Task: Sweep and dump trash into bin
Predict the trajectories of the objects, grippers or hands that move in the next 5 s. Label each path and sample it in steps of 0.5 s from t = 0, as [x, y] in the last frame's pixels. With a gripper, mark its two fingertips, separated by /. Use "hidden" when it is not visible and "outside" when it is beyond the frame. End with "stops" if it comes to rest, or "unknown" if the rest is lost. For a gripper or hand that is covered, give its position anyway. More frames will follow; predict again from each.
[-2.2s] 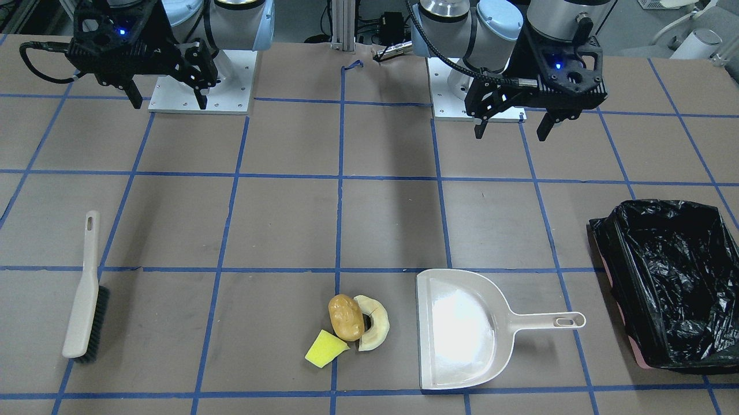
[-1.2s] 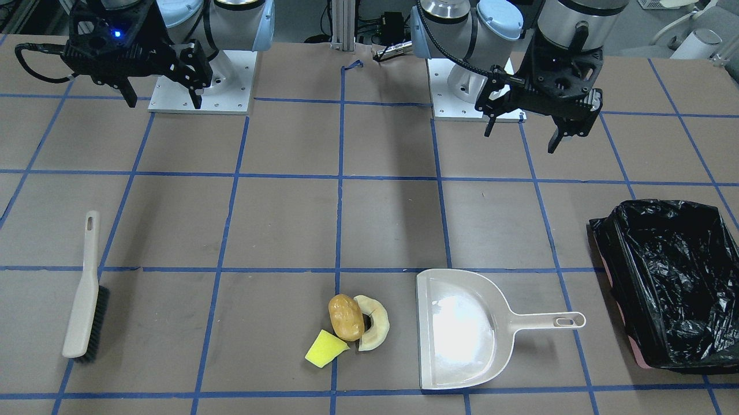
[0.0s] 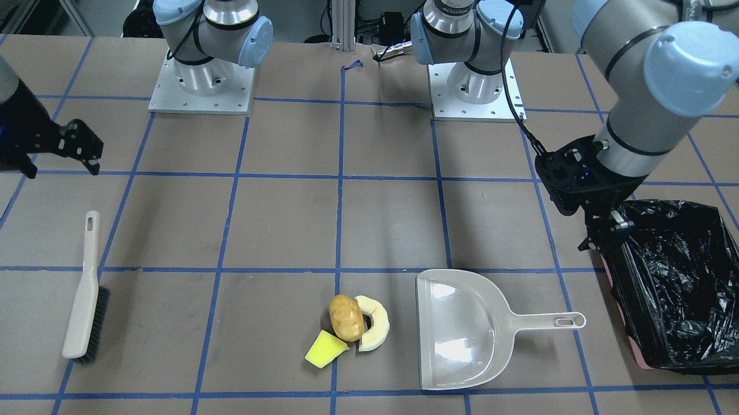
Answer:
white hand brush: [85, 295] [85, 295] [85, 295] [85, 295] [85, 295] [85, 295] [85, 295] [85, 295] [98, 297] [137, 305] [176, 312]
robot's left gripper: [580, 264]/[559, 217] [579, 297]/[562, 251] [573, 319]/[557, 273] [564, 329]/[550, 283] [561, 335]/[547, 291] [556, 333]/[544, 293] [551, 327]/[543, 299] [543, 322]/[539, 306] stops
robot's right gripper: [89, 192]/[33, 195] [92, 225]/[41, 227] [107, 234]/[61, 237] [116, 236]/[74, 238] [115, 241]/[79, 243] [114, 242]/[81, 244] [112, 243]/[83, 245] [108, 245]/[88, 246] [103, 246]/[90, 246] [119, 255]/[106, 256] [184, 262]/[171, 262]

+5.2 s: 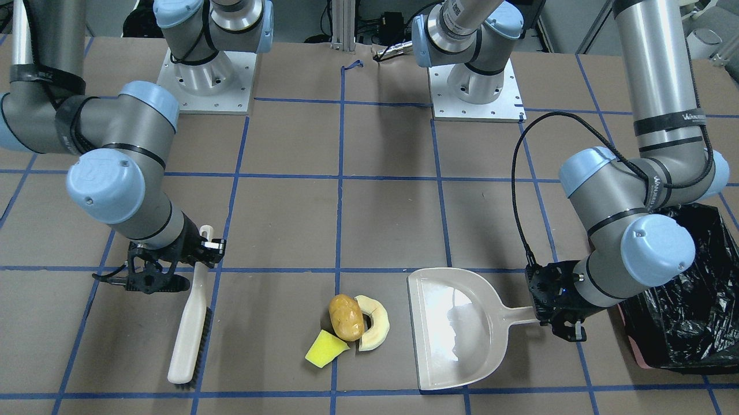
white hand brush: [193, 315] [233, 315] [272, 315] [303, 309] [334, 302] [371, 301] [393, 301] [399, 300] [402, 299] [329, 303] [253, 306]
brown potato: [345, 317] [345, 317] [346, 317] [360, 315] [373, 313] [403, 312] [429, 312] [440, 310] [451, 309] stops
pale curved peel: [373, 323] [373, 323] [374, 323] [385, 321] [395, 319] [424, 319] [450, 319] [462, 318] [473, 317] stops
yellow-green sponge piece: [326, 348] [326, 348] [327, 348] [345, 347] [363, 345] [395, 345] [420, 345] [432, 344] [442, 342] stops
robot's right gripper: [212, 263]/[199, 262] [262, 262]/[250, 261] [292, 264]/[280, 264] [315, 258]/[303, 257] [347, 251]/[335, 250] [385, 253]/[374, 252] [420, 250]/[409, 248] [443, 245]/[431, 244] [420, 250]/[409, 248] [378, 249]/[366, 247] [282, 242]/[269, 240]

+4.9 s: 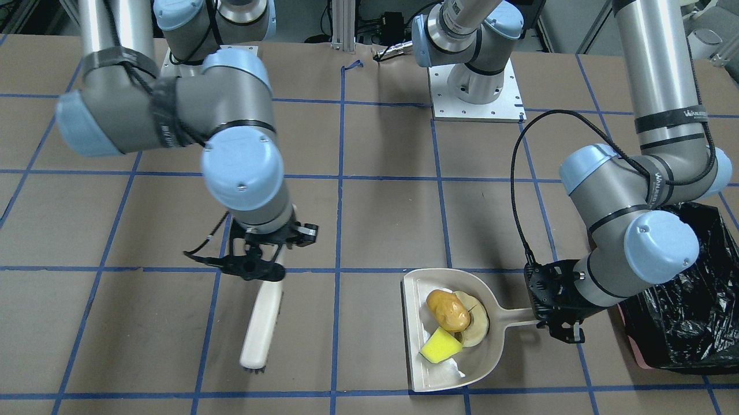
white hand brush: [266, 307] [163, 303] [93, 304] [83, 314] stops
white dustpan: [466, 327] [476, 327] [499, 325] [550, 317] [600, 301] [649, 281] [698, 262] [720, 254] [730, 251] [734, 253] [733, 259]
brown potato: [448, 310] [456, 309] [480, 304] [531, 294] [584, 278] [638, 260] [691, 242] [709, 236] [710, 235] [696, 235] [667, 234]
pale curved peel: [472, 318] [481, 317] [505, 314] [556, 304] [608, 289] [662, 272] [716, 255] [733, 249] [734, 247] [725, 246] [706, 246]
yellow-green sponge piece: [440, 346] [450, 347] [476, 344] [530, 337] [584, 320] [636, 300] [689, 279] [711, 275] [719, 277] [712, 277] [691, 274]
robot's left gripper: [540, 324]/[536, 308] [542, 323]/[538, 307] [568, 317]/[562, 301] [629, 301]/[620, 284] [702, 282]/[692, 265] outside outside outside outside outside outside
robot's right gripper: [297, 243]/[284, 241] [182, 240]/[168, 238] [107, 249]/[94, 248] [100, 263]/[87, 264] [104, 267]/[91, 267] [107, 268]/[94, 268] [108, 267]/[95, 267] [107, 265]/[94, 265] [106, 264]/[93, 264] [115, 263]/[75, 262] [92, 245]/[40, 243]

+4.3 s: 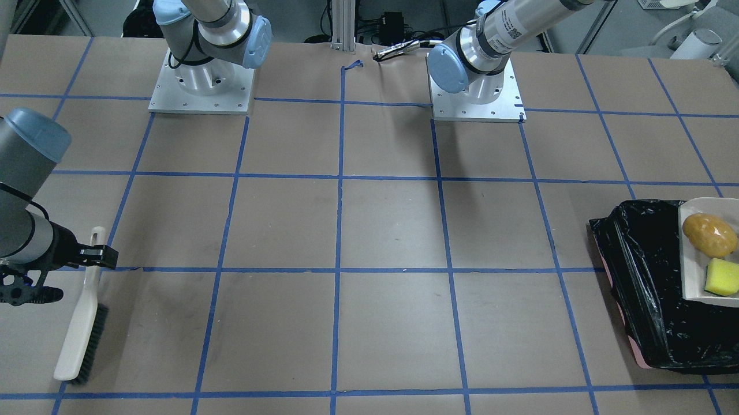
white dustpan: [734, 250] [733, 256] [733, 262] [729, 263] [722, 259] [712, 257] [650, 275] [588, 293] [532, 312] [491, 326] [482, 324]
brown potato: [710, 235] [681, 235] [652, 234] [637, 234] [635, 235] [633, 235] [633, 235] [633, 235] [633, 235] [633, 235] hidden
pale curved peel: [734, 246] [716, 246] [697, 246] [684, 244] [677, 240] [671, 236] [671, 236] [671, 236] hidden hidden hidden
yellow-green sponge piece: [723, 278] [701, 275] [680, 273] [666, 270] [660, 266] [655, 262] [655, 262] [655, 262] hidden hidden hidden
robot's left gripper: outside outside outside outside outside outside outside [691, 297]/[686, 279] [613, 312]/[607, 294] [572, 326]/[568, 309] [557, 326]/[554, 309]
robot's right gripper: [112, 264]/[85, 263] [112, 259]/[65, 257] [78, 223]/[20, 220] [135, 183]/[75, 179] [210, 147]/[148, 151] [225, 134]/[165, 141] [224, 132]/[165, 138] [219, 125]/[160, 131] stops

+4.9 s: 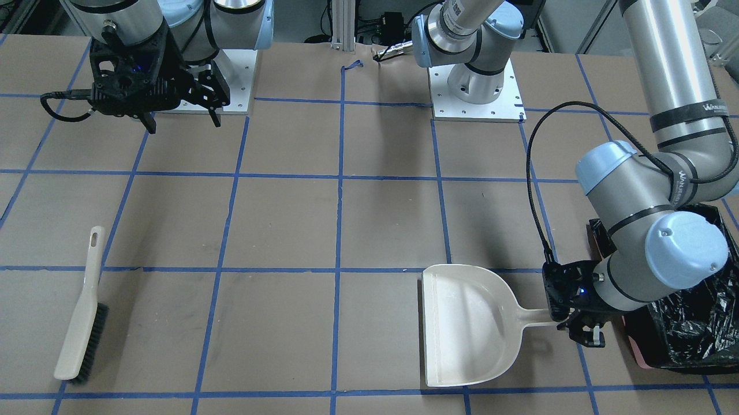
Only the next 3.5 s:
robot's left gripper: [558, 326]/[555, 309] [552, 325]/[549, 309] [552, 331]/[547, 304] [570, 338]/[560, 301] [579, 317]/[561, 278] [552, 258]/[525, 222] [556, 211]/[505, 181] [546, 184]/[488, 173]

